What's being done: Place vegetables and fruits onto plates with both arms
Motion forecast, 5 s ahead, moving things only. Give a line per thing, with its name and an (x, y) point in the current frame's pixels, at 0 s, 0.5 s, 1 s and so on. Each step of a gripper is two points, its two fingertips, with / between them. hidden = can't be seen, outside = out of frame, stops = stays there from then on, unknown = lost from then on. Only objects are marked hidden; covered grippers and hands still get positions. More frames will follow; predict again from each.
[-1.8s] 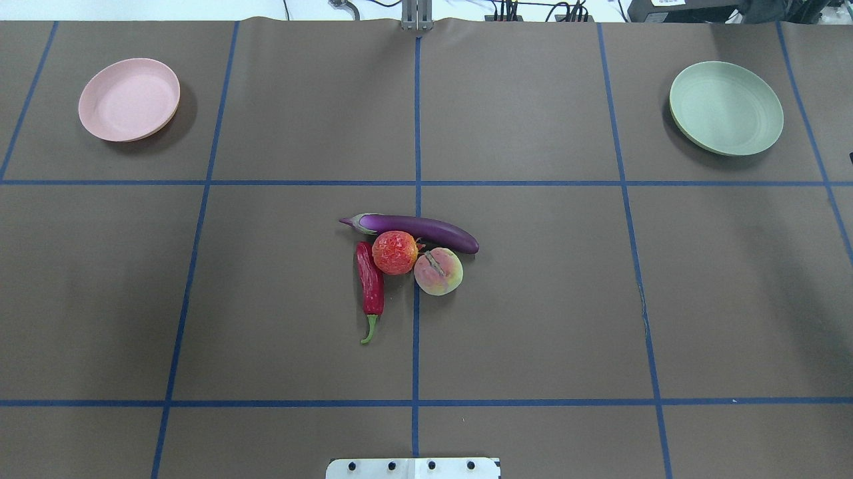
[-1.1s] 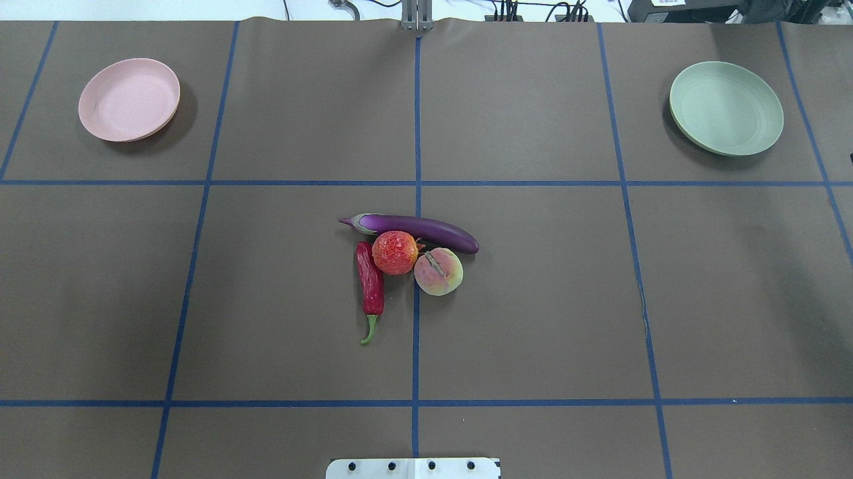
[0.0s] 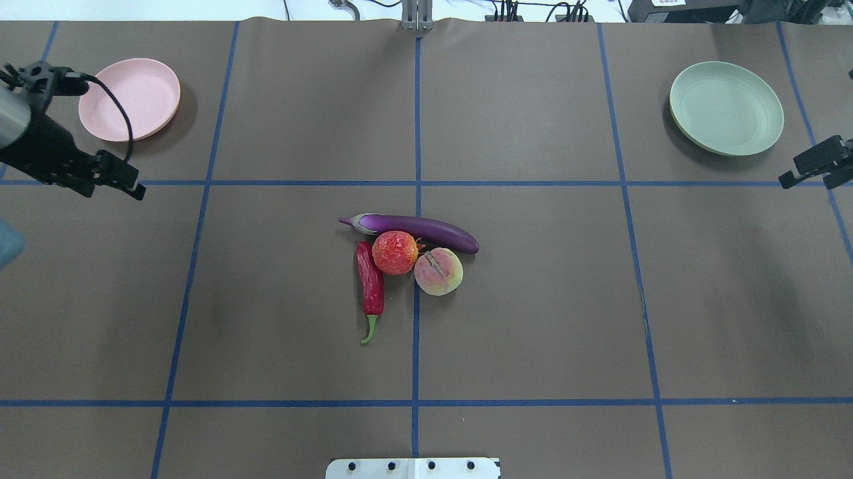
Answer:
red chili pepper: (369, 289) (369, 289) (369, 289) (364, 280) (351, 261) (339, 242) (231, 174) (163, 119) (135, 100) (140, 101) (144, 102)
robot's left gripper: (98, 193)/(146, 196) (240, 241)/(288, 242) (332, 272)/(381, 278) (353, 289)/(399, 297) (366, 293)/(389, 297) (341, 253)/(358, 254) (228, 184)/(244, 182) (154, 118)/(170, 115) (132, 105)/(147, 102) (130, 94)/(165, 87) (152, 79)/(198, 66)
robot's right gripper: (783, 185)/(824, 185) (759, 193)/(796, 191) (747, 190)/(785, 190) (739, 188)/(777, 189) (739, 188)/(776, 190) (730, 179)/(768, 181) (684, 152)/(725, 158) (632, 141)/(676, 148) (607, 147)/(652, 155) (542, 170)/(590, 182) (479, 211)/(525, 235)

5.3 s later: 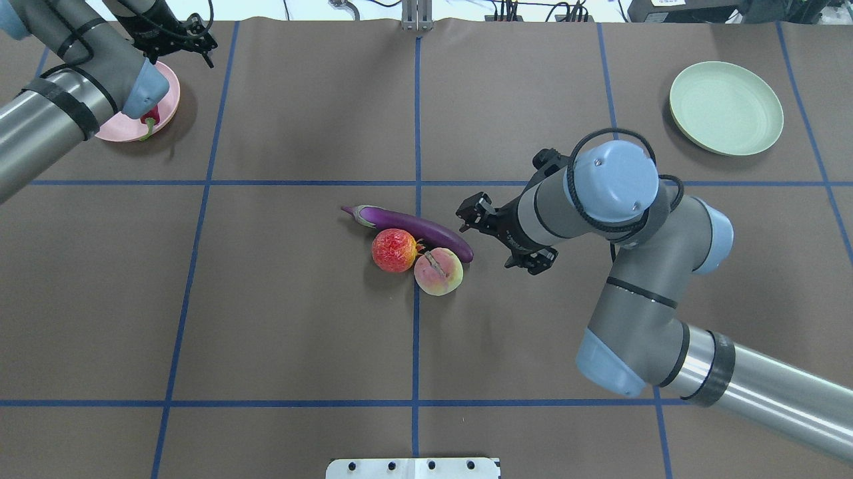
pink-green peach: (439, 271) (439, 271) (439, 271) (439, 271) (439, 270) (454, 253) (522, 186) (620, 117) (704, 93) (734, 97) (740, 105)
robot's left gripper: (168, 83)/(214, 68) (192, 98)/(236, 83) (195, 101)/(240, 86) (197, 103)/(242, 88) (199, 103)/(243, 88) (232, 107)/(276, 88) (308, 141)/(346, 113) (354, 164)/(387, 129) (393, 183)/(424, 146) (415, 220)/(438, 181) (427, 251)/(447, 211)
robot's right gripper: (463, 232)/(503, 265) (442, 262)/(474, 302) (431, 265)/(459, 307) (429, 258)/(455, 299) (426, 254)/(452, 295) (438, 243)/(458, 277) (507, 172)/(528, 208) (613, 100)/(640, 127) (704, 73)/(733, 96) (725, 84)/(756, 106) (729, 69)/(766, 99)

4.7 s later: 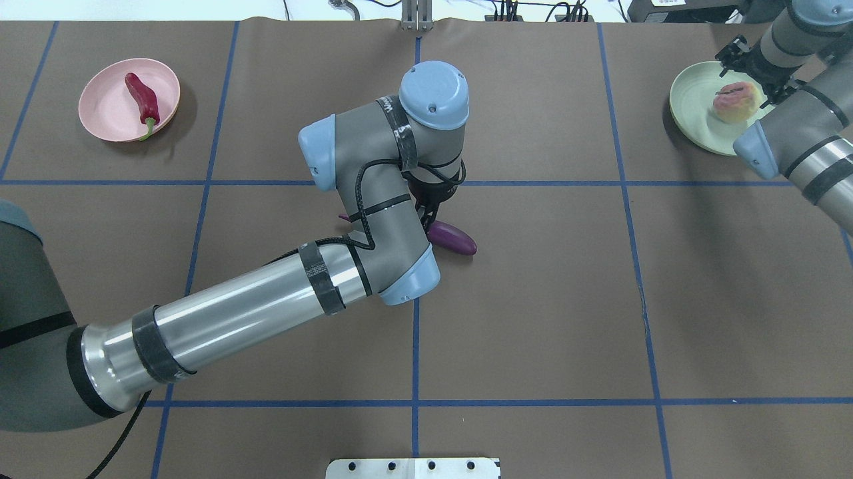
purple eggplant: (412, 232) (412, 232) (412, 227) (413, 199) (414, 171) (382, 117) (298, 70) (176, 51) (113, 62) (95, 81) (102, 83)
robot's left gripper: (421, 236)/(441, 196) (432, 259)/(452, 218) (434, 253)/(454, 214) (435, 246)/(450, 216) (445, 199)/(454, 181) (416, 135)/(429, 117) (298, 91)/(314, 80) (166, 68)/(185, 64) (104, 81)/(125, 79) (92, 107)/(112, 105) (88, 102)/(128, 98)
robot's right gripper: (726, 76)/(763, 104) (730, 66)/(766, 96) (729, 66)/(766, 97) (726, 66)/(763, 97) (699, 59)/(734, 94) (620, 81)/(652, 121) (520, 128)/(552, 170) (437, 180)/(472, 221) (402, 204)/(435, 247) (393, 207)/(426, 250) (385, 230)/(416, 272)

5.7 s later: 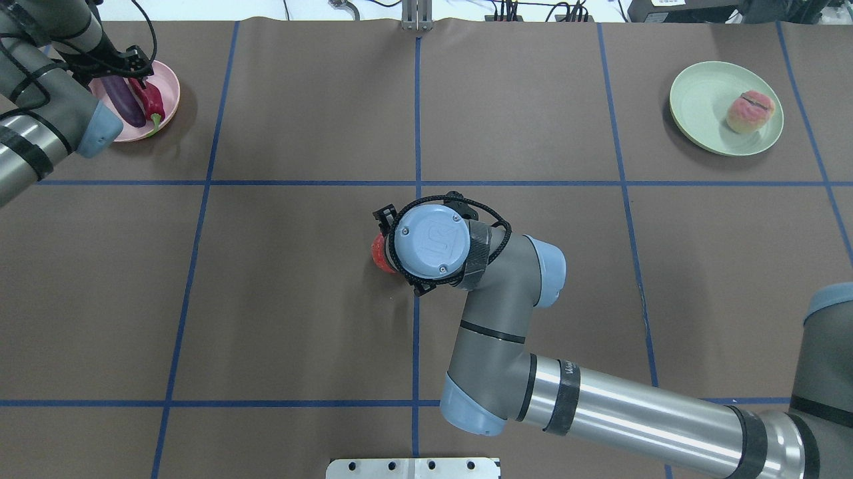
red pomegranate: (395, 250) (395, 250) (396, 241) (458, 177) (587, 106) (689, 85) (698, 88) (696, 95) stops
robot's left gripper: (93, 93)/(142, 85) (101, 97)/(150, 87) (113, 97)/(161, 87) (125, 95)/(173, 84) (127, 94)/(175, 83) (131, 91)/(179, 80) (131, 92)/(179, 81) (120, 101)/(168, 97) (99, 114)/(146, 121) (70, 129)/(117, 139) (11, 154)/(60, 163)
robot's right gripper: (387, 231)/(410, 275) (387, 226)/(406, 270) (390, 226)/(404, 262) (439, 166)/(456, 201) (582, 89)/(604, 118) (686, 65)/(712, 91) (706, 70)/(739, 102) (704, 75)/(744, 102) (709, 90)/(758, 106) (771, 114)/(824, 115) (831, 171)/outside

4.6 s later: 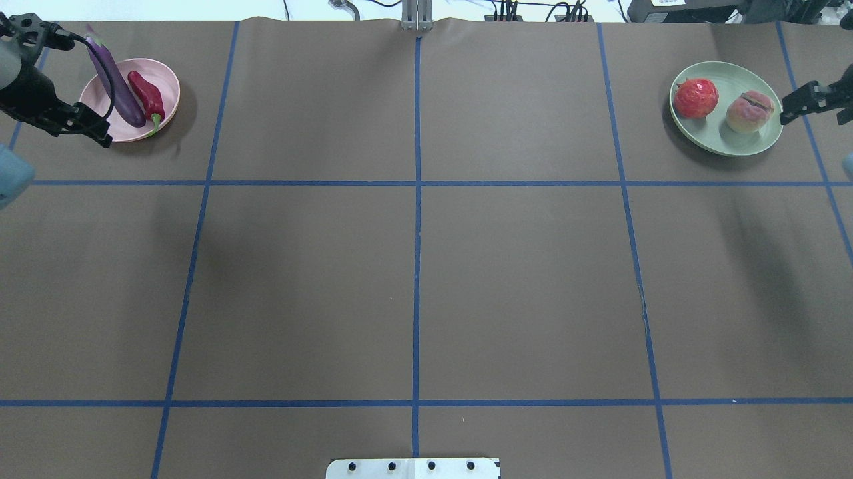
robot's left gripper: (63, 132)/(109, 143) (3, 156)/(52, 165) outside outside outside outside outside outside outside outside outside
robot's right gripper: (780, 120)/(833, 120) (835, 178)/outside (847, 212)/outside outside outside outside outside outside outside outside outside

